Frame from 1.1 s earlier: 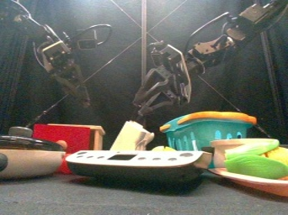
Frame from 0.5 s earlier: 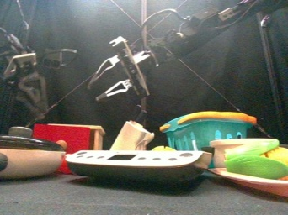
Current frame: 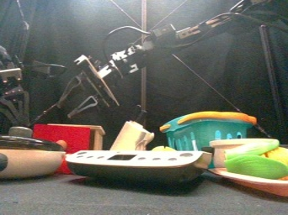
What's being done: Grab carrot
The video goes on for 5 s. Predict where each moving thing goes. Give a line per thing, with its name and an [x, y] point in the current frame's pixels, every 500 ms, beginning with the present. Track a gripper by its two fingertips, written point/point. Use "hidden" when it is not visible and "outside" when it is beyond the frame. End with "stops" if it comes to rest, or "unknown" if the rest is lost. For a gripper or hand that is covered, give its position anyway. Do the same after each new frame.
red sliding door with wooden knob: [61, 149] [65, 149] [69, 149] [70, 149] [70, 149] [73, 149] [75, 149] stops
left gripper: [22, 130]/[28, 127] [33, 134]/[38, 131] [38, 133]/[44, 129] [43, 126]/[49, 120] [48, 120]/[54, 112] [51, 115]/[57, 107] stops
right gripper: [58, 107]/[68, 117] [61, 123]/[72, 131] [64, 127]/[75, 133] [66, 128]/[77, 134] [67, 128]/[78, 134] [70, 128]/[80, 133] [73, 127]/[82, 131] [75, 122]/[83, 126] [73, 121]/[83, 126] [70, 124]/[83, 130] [67, 127]/[83, 134]

